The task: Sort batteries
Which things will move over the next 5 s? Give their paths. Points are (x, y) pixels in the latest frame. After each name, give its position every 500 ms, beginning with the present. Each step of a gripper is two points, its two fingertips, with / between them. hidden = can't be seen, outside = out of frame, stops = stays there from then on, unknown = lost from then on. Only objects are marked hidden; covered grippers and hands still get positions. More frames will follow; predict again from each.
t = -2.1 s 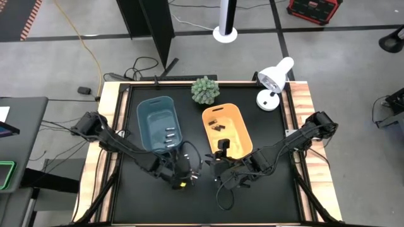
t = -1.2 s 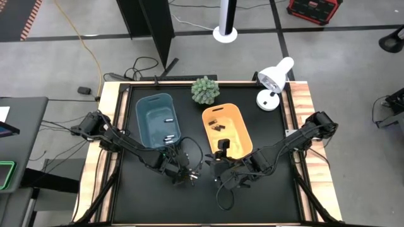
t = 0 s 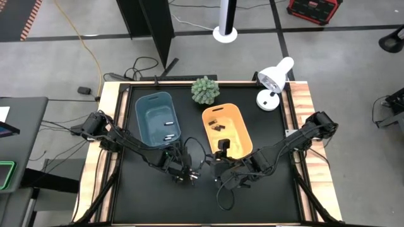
left gripper: (186, 162)/(177, 176) (186, 162)/(177, 175) (184, 163)/(177, 175) (182, 165)/(177, 174) (178, 166)/(175, 171) (176, 166)/(174, 170) (176, 166)/(174, 170) (176, 165)/(174, 169) (171, 151)/(170, 154) (163, 127)/(163, 132) (165, 122)/(164, 129)

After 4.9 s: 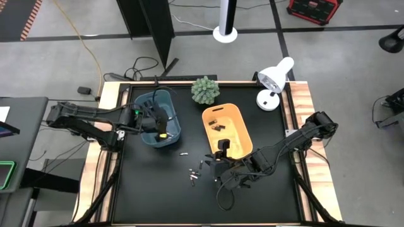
left gripper: (163, 120)/(163, 127) (171, 131)/(169, 140) (180, 143)/(175, 152) (187, 152)/(181, 162) (186, 153)/(182, 160) (185, 152)/(183, 156) (183, 149)/(181, 152) (180, 145)/(179, 149) (175, 132)/(174, 136) (170, 120)/(170, 128) (171, 120)/(170, 133)

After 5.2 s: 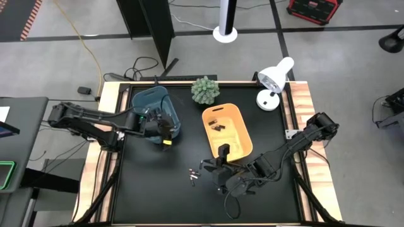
left gripper: (171, 121)/(170, 135) (164, 134)/(170, 145) (154, 143)/(167, 153) (149, 145)/(161, 153) (150, 146)/(161, 155) stops
right gripper: (203, 160)/(203, 166) (196, 167)/(195, 172) (189, 173)/(187, 178) (194, 177)/(188, 182) stops

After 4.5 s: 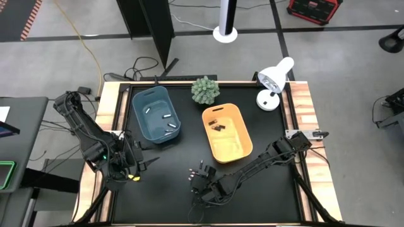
black and copper battery: (191, 181) (191, 180) (190, 181) (189, 182) (186, 187) (181, 182) (186, 159) (189, 137) (190, 121) (203, 115) hidden
right gripper: (194, 180)/(190, 183) (194, 180)/(190, 183) (193, 180)/(190, 183) (191, 181)/(189, 185) (188, 186)/(187, 190) (184, 181)/(183, 185) (188, 158)/(187, 161) (191, 136)/(190, 140) (193, 120)/(191, 123) (206, 114)/(204, 117) (214, 123)/(211, 125)

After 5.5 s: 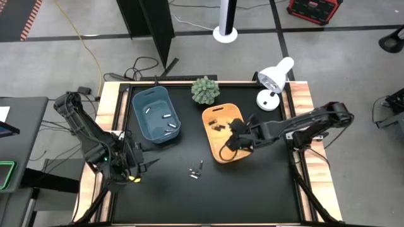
thin silver battery: (194, 177) (194, 177) (194, 177) (194, 177) (194, 177) (194, 177) (194, 177) (194, 177) (194, 177) (194, 177) (186, 184)
black and copper battery: (196, 173) (196, 173) (196, 173) (196, 173) (196, 173) (196, 173) (196, 173) (196, 173) (196, 173) (196, 174) (197, 182)
left gripper: (153, 149)/(160, 158) (153, 146)/(163, 156) (158, 146)/(164, 156) (170, 146)/(173, 160) (182, 146)/(182, 164) (194, 147)/(191, 168) (186, 145)/(185, 167) (185, 153)/(185, 168) (192, 163)/(188, 174) (195, 167)/(191, 175) (195, 167)/(191, 173)
right gripper: (232, 125)/(230, 128) (225, 125)/(222, 127) (225, 120)/(222, 124) (225, 120)/(222, 124) (225, 119)/(221, 124) (225, 118)/(221, 125) (210, 139)/(208, 148) (200, 153)/(200, 163) (198, 160)/(199, 168) stops

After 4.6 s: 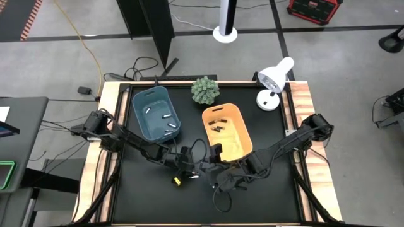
thin silver battery: (194, 177) (184, 185) (179, 192) stops
black and copper battery: (196, 174) (198, 183) (206, 195) (212, 204) (210, 206) (207, 204) hidden hidden hidden hidden hidden
black and copper battery: hidden hidden hidden (186, 175) (180, 173) hidden hidden hidden (177, 174) stops
left gripper: (195, 167)/(191, 175) (194, 167)/(191, 173) (193, 166)/(190, 173) (191, 163)/(189, 171) (191, 163)/(189, 170) (191, 164)/(189, 170) (191, 164)/(189, 170) (192, 164)/(189, 170) (188, 157)/(187, 168) (164, 130)/(181, 161) (159, 125)/(179, 159)
right gripper: (199, 160)/(199, 168) (199, 160)/(199, 168) (199, 160)/(199, 168) (219, 176)/(222, 189) (213, 195)/(209, 209) (208, 195)/(205, 208) (206, 195)/(203, 206) (206, 196)/(203, 206) (204, 196)/(201, 205) (198, 193)/(196, 200) (197, 193)/(196, 200)

